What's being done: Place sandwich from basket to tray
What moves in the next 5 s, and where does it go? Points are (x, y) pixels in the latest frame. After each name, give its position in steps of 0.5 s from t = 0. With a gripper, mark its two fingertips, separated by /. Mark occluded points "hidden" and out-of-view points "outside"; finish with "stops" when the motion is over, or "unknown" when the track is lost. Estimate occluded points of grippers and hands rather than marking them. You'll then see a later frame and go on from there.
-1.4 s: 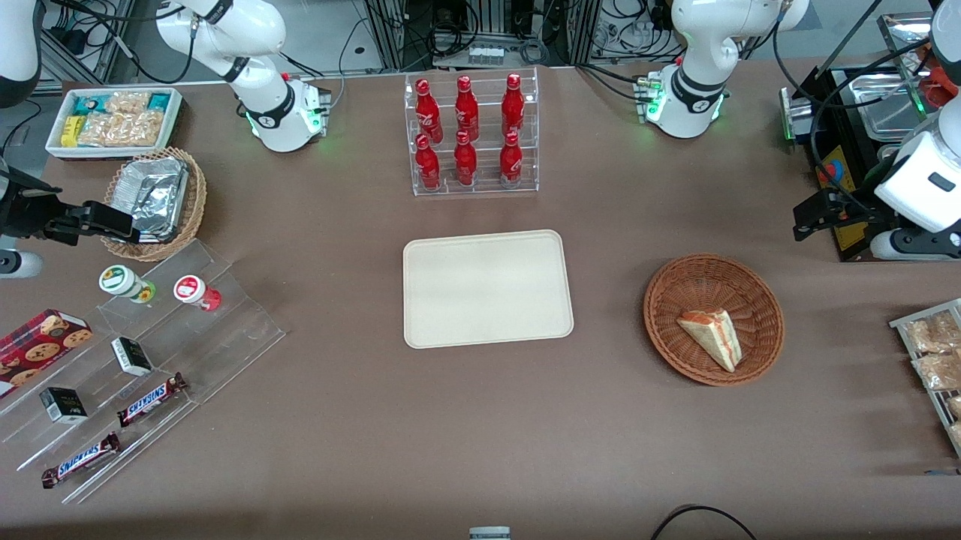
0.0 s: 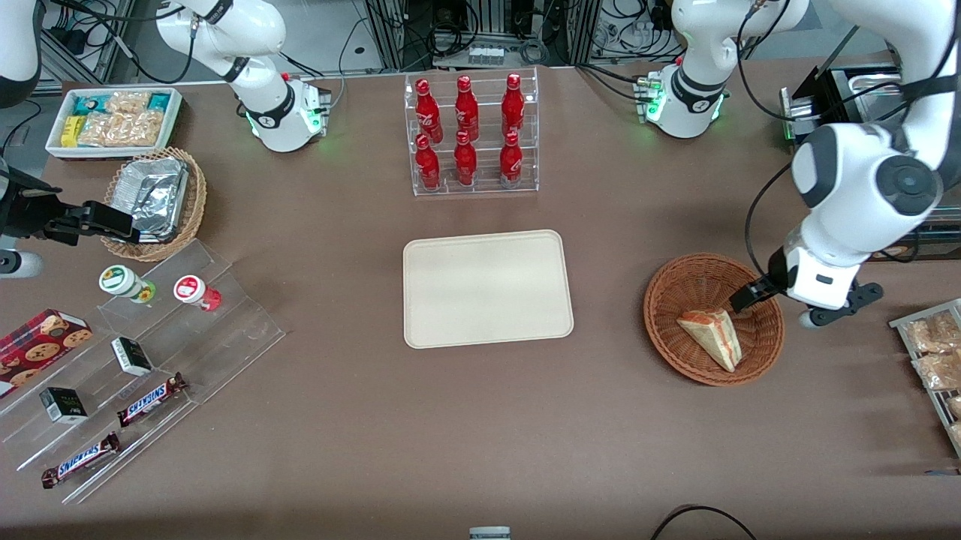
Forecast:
triangular sandwich: (712, 336) (712, 336) (712, 336) (714, 334) (716, 332) (661, 311) (592, 291) (512, 278) (483, 280) stops
gripper: (737, 308)/(776, 289) (719, 323)/(750, 300) (709, 332)/(738, 309) (701, 336)/(721, 320) (715, 329)/(722, 324) (674, 294)/(684, 290) (580, 267)/(590, 265) (504, 254)/(511, 253) (474, 261)/(481, 261) (473, 268)/(482, 267) (461, 269)/(497, 265)

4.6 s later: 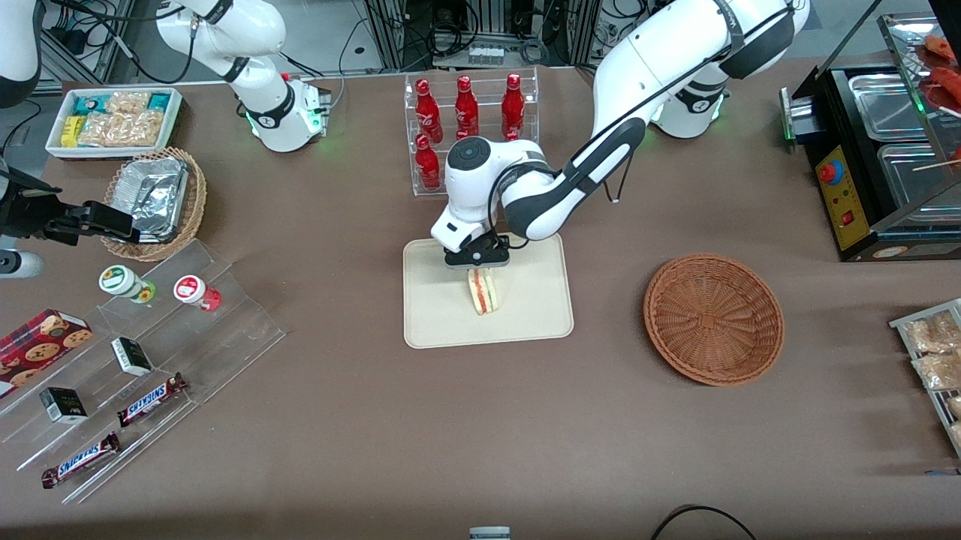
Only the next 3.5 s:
gripper: (469, 268)/(486, 267) (460, 269)/(500, 263) (491, 276)/(535, 259) (585, 271)/(637, 255) (704, 245)/(762, 236) (770, 237)/(829, 233) (796, 229)/(857, 223) (818, 213)/(879, 207)

